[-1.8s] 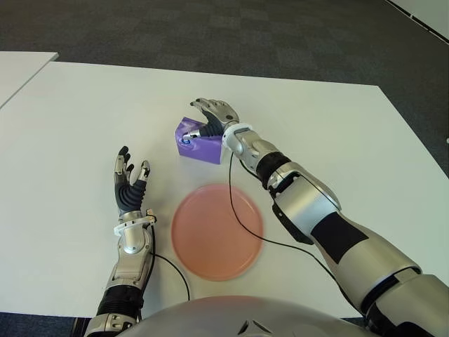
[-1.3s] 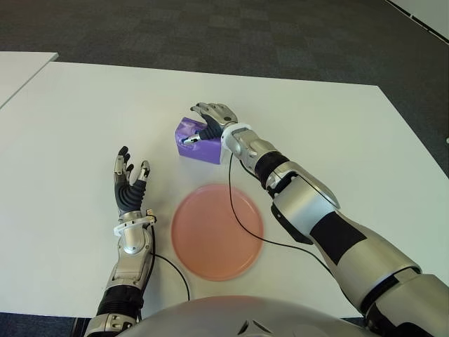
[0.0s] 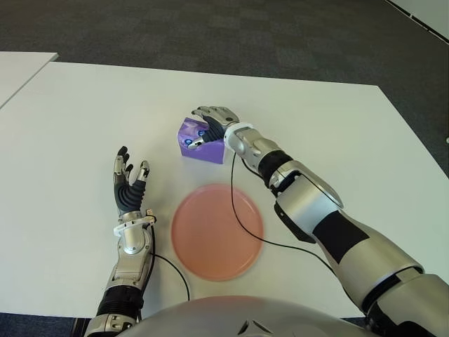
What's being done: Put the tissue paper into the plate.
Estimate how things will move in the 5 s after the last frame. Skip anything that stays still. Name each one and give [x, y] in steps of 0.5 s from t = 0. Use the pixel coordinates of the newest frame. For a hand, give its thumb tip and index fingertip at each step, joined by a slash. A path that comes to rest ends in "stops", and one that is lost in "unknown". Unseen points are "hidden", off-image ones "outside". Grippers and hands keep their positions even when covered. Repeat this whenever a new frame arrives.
purple tissue pack: [203, 142] [201, 144] [200, 147] [200, 149] [200, 149] [200, 150] [199, 153] [199, 154] [200, 153] [203, 143] [205, 112]
hand on the right: [188, 147]/[192, 112] [188, 159]/[187, 122] [190, 167]/[185, 129] [191, 170]/[184, 132] [190, 170]/[186, 133] [187, 167]/[190, 132] [187, 169]/[189, 136] [187, 171]/[189, 138] [188, 169]/[190, 137] [189, 158]/[195, 125] [188, 128]/[201, 90]

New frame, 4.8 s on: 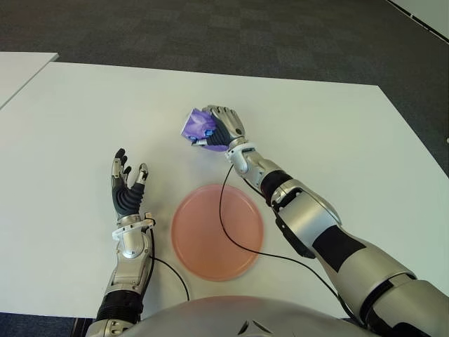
purple tissue pack: [208, 130] [201, 85] [192, 74] [200, 126] [229, 161] [249, 182] [248, 191] [243, 201] [228, 213] [216, 219] [212, 219]
hand on the left: [144, 164]/[118, 156] [143, 164]/[117, 157] [145, 164]/[119, 157] [147, 164]/[122, 156] [146, 164]/[121, 156] [148, 165]/[123, 156] [149, 166]/[125, 155] stops
hand on the right: [192, 144]/[202, 110] [184, 103]/[201, 60] [176, 96]/[193, 44] [190, 149]/[194, 100] [224, 184]/[217, 137] [245, 203]/[230, 158] [246, 213]/[229, 166] [242, 223]/[223, 175] [228, 237]/[208, 188] [217, 244]/[197, 194] [213, 244]/[192, 194]

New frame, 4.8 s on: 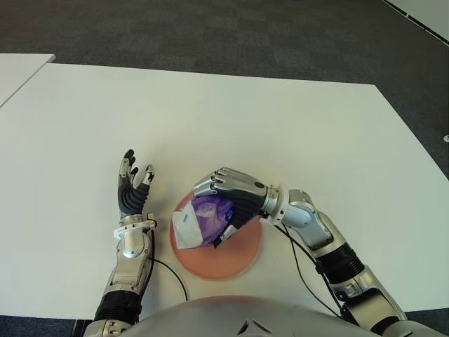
purple tissue pack: [213, 220] [212, 217] [216, 213] [226, 216] stops
hand on the right: [214, 245]/[193, 195] [211, 241]/[192, 192] [213, 237]/[195, 190] [221, 241]/[196, 196] [220, 243]/[191, 197] [220, 242]/[189, 197] [230, 204]/[201, 156] [240, 166]/[213, 116] [269, 108]/[255, 45] [336, 69]/[357, 4] [327, 89]/[356, 44]

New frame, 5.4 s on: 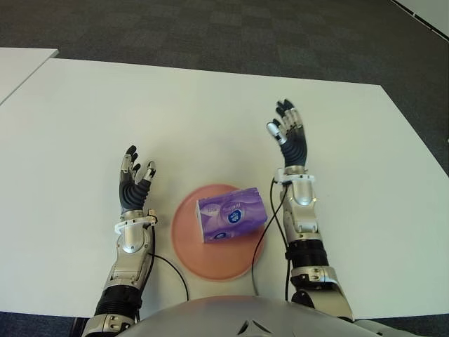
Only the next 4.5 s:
hand on the left: [152, 162]/[128, 152] [149, 168]/[126, 157] [149, 169]/[125, 158] [148, 170]/[124, 158] [149, 170]/[125, 158] [148, 171]/[124, 159] [145, 172]/[121, 161] [143, 173]/[119, 162] stops
hand on the right: [268, 124]/[286, 100] [279, 122]/[302, 96] [271, 137]/[289, 113] [267, 158]/[278, 138] [268, 156]/[280, 137] [268, 157]/[279, 139] [264, 156]/[278, 137] [260, 155]/[278, 135] [257, 154]/[278, 133] [256, 154]/[279, 131]

